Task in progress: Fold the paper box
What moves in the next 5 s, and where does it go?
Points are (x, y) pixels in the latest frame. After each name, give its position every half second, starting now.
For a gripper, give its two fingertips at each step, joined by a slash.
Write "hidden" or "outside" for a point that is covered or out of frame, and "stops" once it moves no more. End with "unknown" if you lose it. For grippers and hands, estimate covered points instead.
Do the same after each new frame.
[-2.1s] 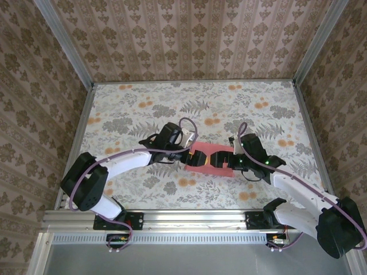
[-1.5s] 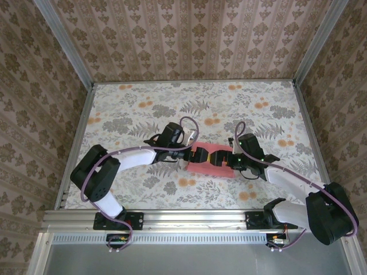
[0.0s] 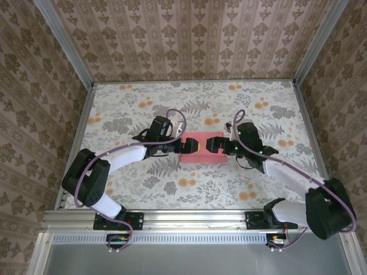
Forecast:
robot's left gripper: (185, 146)/(198, 147) (186, 152)/(200, 152) (183, 148)/(197, 148) (178, 151)/(193, 151) (179, 153)/(194, 153) (179, 155)/(194, 155) (180, 155)/(195, 155) (181, 149)/(195, 149) (181, 145)/(196, 143) (180, 143)/(194, 139) (180, 144)/(194, 138)
robot's right gripper: (207, 143)/(221, 144) (214, 147)/(230, 149) (215, 153)/(232, 155) (212, 155)/(229, 158) (209, 152)/(226, 156) (208, 154)/(225, 157) (208, 154)/(224, 157) (210, 148)/(227, 150) (212, 145)/(229, 147) (212, 146)/(229, 150) (211, 146)/(228, 150)

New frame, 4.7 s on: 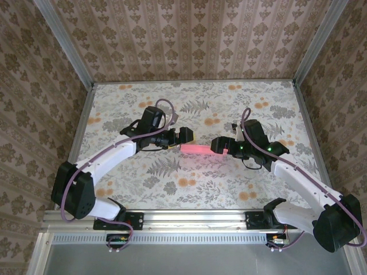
robot's left gripper: (180, 143)/(194, 139) (181, 142)/(194, 136) (181, 140)/(194, 133) (181, 139)/(194, 132) (179, 138)/(192, 131) (173, 137)/(187, 133) (174, 130)/(181, 131) (177, 133)/(182, 135) (178, 134)/(181, 135) stops
robot's right gripper: (212, 146)/(228, 150) (211, 145)/(228, 149) (211, 143)/(227, 148) (210, 140)/(227, 146) (211, 139)/(229, 144) (217, 142)/(233, 144) (226, 139)/(233, 139) (228, 141)/(232, 140) (229, 141)/(231, 140) stops

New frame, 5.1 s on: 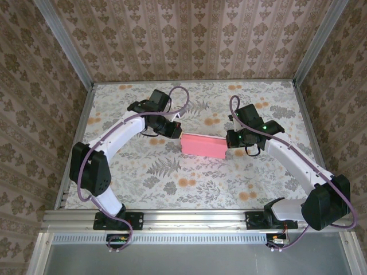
robot's right gripper: (229, 141)/(229, 141) (227, 141)/(228, 141) (227, 141)/(227, 141) (228, 141)/(228, 141) (229, 142)/(229, 142) (227, 144)/(229, 144) (226, 139)/(227, 139) (224, 137)/(225, 137) (224, 137)/(225, 137) (223, 131)/(223, 131) (222, 135)/(223, 135)

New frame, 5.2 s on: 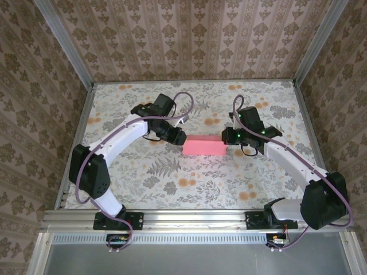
robot's left gripper: (180, 141)/(184, 142) (183, 135)/(187, 136) (188, 135)/(191, 137) (188, 138)/(190, 139) (188, 137)/(190, 138) (187, 136)/(191, 138) (187, 136)/(192, 137) (189, 138)/(193, 139) (183, 131)/(194, 135) (166, 130)/(180, 139) (159, 137)/(172, 150)
robot's right gripper: (223, 136)/(223, 136) (222, 138)/(222, 138) (222, 138)/(222, 138) (222, 138)/(222, 138) (222, 137)/(222, 137) (222, 138)/(223, 138) (223, 139)/(224, 140) (222, 142)/(224, 142) (207, 141)/(219, 135) (199, 145)/(211, 131) (196, 147)/(205, 134)

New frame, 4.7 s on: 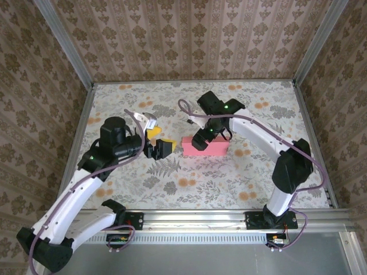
pink paper box: (205, 146) (205, 147) (206, 148) (211, 143) (214, 136) (216, 131) (217, 127) (218, 128) stops
robot's left gripper: (161, 130)/(175, 142) (159, 138)/(172, 150) (159, 138)/(172, 150) (159, 138)/(171, 151) (159, 139)/(172, 151) (160, 139)/(172, 152) (160, 139)/(173, 152) (161, 140)/(173, 153) (160, 140)/(173, 153) (154, 133)/(172, 141) (142, 124)/(162, 128)
robot's right gripper: (197, 145)/(208, 131) (195, 148)/(203, 137) (201, 150)/(206, 141) (205, 143)/(209, 136) (211, 131)/(214, 126) (216, 127)/(219, 122) (213, 127)/(216, 122) (207, 132)/(212, 125) (203, 138)/(209, 130) (202, 134)/(218, 124) (221, 134)/(243, 129)

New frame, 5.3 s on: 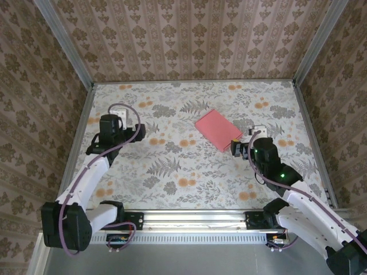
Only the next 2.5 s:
robot's left gripper: (121, 127)/(141, 127) (108, 128)/(128, 127) (113, 128)/(133, 129) stops
robot's right gripper: (236, 140)/(258, 138) (238, 139)/(260, 138) (244, 137)/(267, 137) (249, 132)/(271, 132) (248, 125)/(269, 125) (247, 127)/(267, 128)

